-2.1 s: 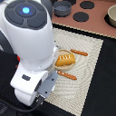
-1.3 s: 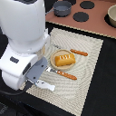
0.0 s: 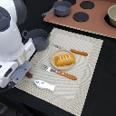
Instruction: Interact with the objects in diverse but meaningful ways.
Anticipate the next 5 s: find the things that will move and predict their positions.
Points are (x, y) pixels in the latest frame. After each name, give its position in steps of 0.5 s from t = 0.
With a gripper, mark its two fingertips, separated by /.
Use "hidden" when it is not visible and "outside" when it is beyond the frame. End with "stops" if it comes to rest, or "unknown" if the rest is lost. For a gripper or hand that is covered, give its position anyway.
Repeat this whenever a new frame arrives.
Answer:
brown sausage: (24, 72) (24, 72) (24, 72) (24, 72) (24, 72) (20, 71) (15, 67) (12, 62) (14, 63) (13, 64) (13, 65)
gripper: (15, 78)/(26, 64) (16, 78)/(27, 64) (17, 78)/(28, 65) (17, 79)/(28, 65) (21, 74)/(24, 70) (20, 74)/(22, 71) (11, 66)/(13, 64) (8, 61)/(11, 58) (12, 64)/(14, 61) (11, 65)/(14, 62) (8, 68)/(15, 60)

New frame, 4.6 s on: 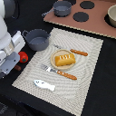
brown sausage: (13, 65) (13, 66) (13, 67) stops
red tomato: (23, 57) (25, 56) (27, 55) (28, 55) (29, 54) (30, 53) stops
gripper: (11, 65)/(13, 63) (8, 69)/(15, 60) (2, 65)/(18, 53) (4, 54)/(20, 42) (13, 49)/(28, 38) (25, 43)/(38, 32) (35, 38)/(43, 27) (39, 38)/(43, 26) (41, 40)/(42, 28) (42, 41)/(41, 29) (42, 44)/(41, 32)

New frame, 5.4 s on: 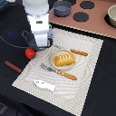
gray two-handled pot: (38, 40) (38, 40) (40, 38) (42, 37) (49, 33) (57, 25) (65, 17) (73, 12) (77, 11) (80, 10) (82, 7)
gripper: (43, 46)/(41, 34) (43, 47)/(41, 36) (43, 48)/(41, 38) (43, 46)/(42, 43) (49, 40)/(49, 39) (56, 30)/(56, 30) (66, 21)/(66, 21) (74, 16)/(74, 16) (80, 16)/(79, 16) (82, 15)/(82, 15) (84, 10)/(84, 10)

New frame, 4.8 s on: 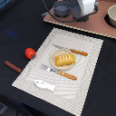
gray two-handled pot: (81, 8) (82, 7) (82, 8) (82, 9) (82, 10) (82, 11) stops
gripper: (83, 12)/(83, 12) (84, 10)/(84, 9) (84, 13)/(83, 12) (82, 14)/(82, 14) (83, 15)/(83, 15) (83, 17)/(83, 17) (83, 18)/(83, 18) (85, 18)/(84, 13) (89, 8)/outside (88, 5)/outside (83, 14)/(82, 5)

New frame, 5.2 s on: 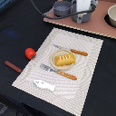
golden bread loaf: (65, 60) (65, 60) (65, 60) (65, 60) (65, 60) (65, 60) (65, 60) (65, 60) (65, 60) (65, 59) (68, 57)
gripper: (81, 18)/(80, 9) (74, 30)/(76, 19) (69, 39)/(72, 28) (68, 46)/(70, 34) (68, 52)/(65, 40) (68, 57)/(64, 44) (67, 61)/(63, 48) (65, 64)/(62, 50) (65, 64)/(63, 51) (64, 64)/(62, 54) (67, 61)/(66, 53)

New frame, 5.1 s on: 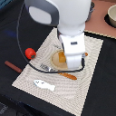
golden bread loaf: (69, 56) (66, 43) (62, 40) (59, 38) (56, 36) (55, 35) (53, 34) (52, 33) (50, 33) (47, 32) (45, 31)
gripper: (69, 60)/(67, 52) (68, 47)/(65, 39) (61, 43)/(59, 35) (59, 41)/(56, 33) (57, 40)/(55, 32) (55, 39)/(53, 31) (54, 38)/(52, 30) (52, 37)/(50, 30) (50, 36)/(48, 29) (47, 34)/(45, 28) (45, 33)/(43, 27)

